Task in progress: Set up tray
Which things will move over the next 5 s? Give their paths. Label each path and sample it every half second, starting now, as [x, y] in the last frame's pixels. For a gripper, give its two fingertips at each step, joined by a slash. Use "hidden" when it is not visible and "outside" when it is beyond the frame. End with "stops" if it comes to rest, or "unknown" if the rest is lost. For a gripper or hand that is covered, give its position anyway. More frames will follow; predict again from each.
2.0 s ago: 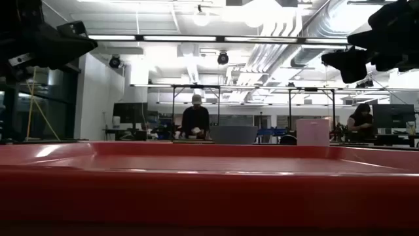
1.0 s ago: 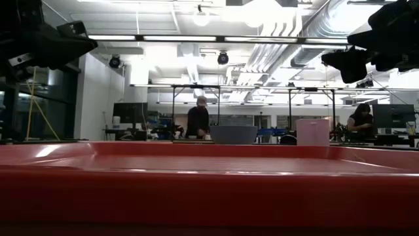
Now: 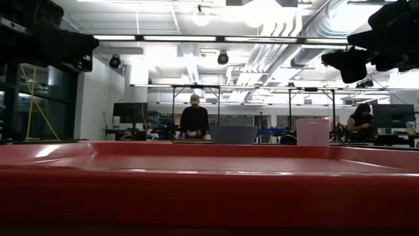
robot's left gripper: [99, 42]/[93, 39] [103, 44]/[98, 41] [108, 48]/[104, 46] [111, 30]/[111, 29] [112, 31]/[111, 30] [112, 35]/[112, 34] [113, 37]/[112, 35] [113, 40]/[113, 39] [114, 49]/[114, 48] [114, 56]/[114, 55] [114, 64]/[113, 64]
robot's right gripper: [348, 41]/[325, 57] [348, 41]/[325, 57] [343, 33]/[323, 53] [329, 3]/[325, 24] [319, 24]/[329, 27] [302, 47]/[319, 51] [307, 65]/[328, 69] [293, 97]/[315, 108] [295, 111]/[315, 122] [298, 114]/[316, 120] [311, 122]/[331, 125]

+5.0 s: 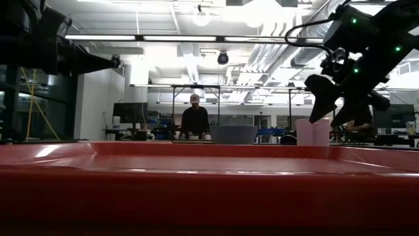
pink mug: [313, 134] [313, 134] [313, 134] [311, 134] [310, 134] [311, 134] [297, 134] [280, 133] [263, 134] stops
robot's right gripper: [311, 122]/[331, 125] [308, 131]/[327, 135] [304, 130]/[322, 133] [299, 126]/[316, 131] [298, 126]/[310, 130] [303, 128]/[304, 128] [300, 125]/[300, 125] [286, 105]/[286, 105] [285, 104]/[285, 104] [257, 69]/[257, 69] [249, 102]/[250, 103]

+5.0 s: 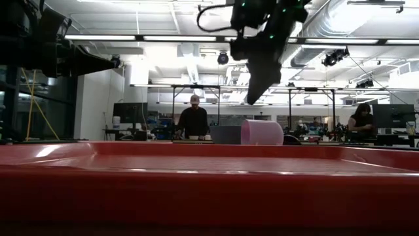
pink mug: [263, 134] [263, 134] [263, 134] [263, 134] [263, 134] [265, 134] [268, 134] [266, 132] [236, 71] [222, 20] [242, 10]
robot's left gripper: [114, 65]/[113, 65] [113, 63]/[112, 64] [113, 63]/[111, 64] [113, 63]/[111, 64] [113, 63]/[111, 64] [113, 63]/[111, 64] [113, 63]/[111, 64] [113, 63]/[111, 64] [113, 63]/[111, 64] [105, 17]/[102, 14] [104, 14]/[100, 10]
robot's right gripper: [249, 102]/[250, 103] [247, 103]/[254, 109] [262, 119]/[261, 122] [273, 142]/[271, 140] [268, 152]/[266, 150] [265, 159]/[265, 156] [263, 157]/[263, 157] [262, 145]/[262, 145] [221, 55]/[221, 55] outside outside

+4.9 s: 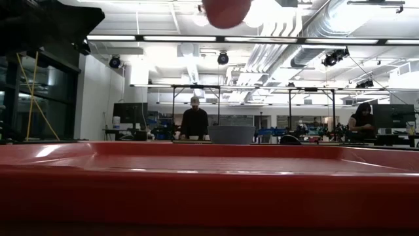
pink mug: [226, 1] [286, 34] [302, 90] [306, 123] [314, 127] [319, 127] [313, 129] [305, 129] stops
robot's left gripper: [103, 14]/[99, 9] [104, 15]/[100, 11] [104, 17]/[101, 13] [107, 29]/[103, 25] [107, 29]/[103, 26] [107, 29]/[103, 26] [107, 29]/[103, 26] [107, 29]/[103, 26] [107, 29]/[103, 26] [107, 32]/[103, 29] [111, 35]/[109, 34]
robot's right gripper: outside outside [282, 64]/[282, 64] [285, 107]/[285, 107] [292, 119]/[292, 119] [298, 122]/[299, 126] [295, 117]/[299, 127] [300, 82]/[298, 104] outside/[274, 1] outside outside

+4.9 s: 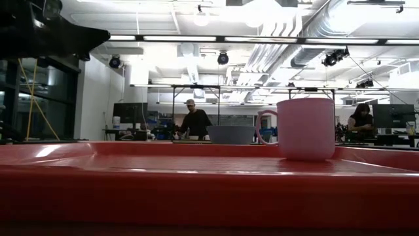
robot's left gripper: [110, 35]/[107, 33] outside [99, 36]/[96, 36] [106, 93]/[101, 95] [110, 118]/[105, 120] [119, 121]/[114, 123] [124, 126]/[109, 135] [125, 121]/[116, 133] [104, 136]/[94, 151] [104, 138]/[94, 153] [112, 139]/[104, 153]
robot's right gripper: outside outside [316, 22]/[324, 23] [314, 23]/[320, 23] [313, 23]/[319, 23] [308, 21]/[314, 22] [306, 20]/[312, 22] [304, 19]/[310, 21] [301, 17]/[307, 20] [300, 17]/[306, 20] [297, 15]/[303, 19]

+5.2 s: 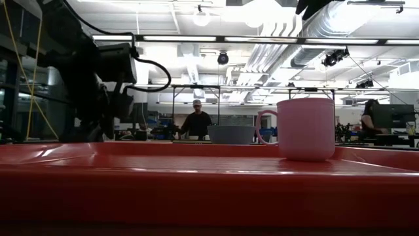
orange plate: hidden hidden [133, 144] [133, 144] [137, 134] [146, 114] [158, 88] [162, 68] [152, 59] [215, 43] [278, 52]
robot's left gripper: [113, 141]/[104, 156] [113, 144]/[105, 158] [110, 152]/[108, 154] [109, 150]/[109, 151] [128, 126]/[127, 126] [120, 112]/[120, 112] [127, 80]/[127, 80] [122, 44]/[121, 45] [80, 32]/[79, 32] [73, 21]/[72, 22] [136, 57]/[135, 57]

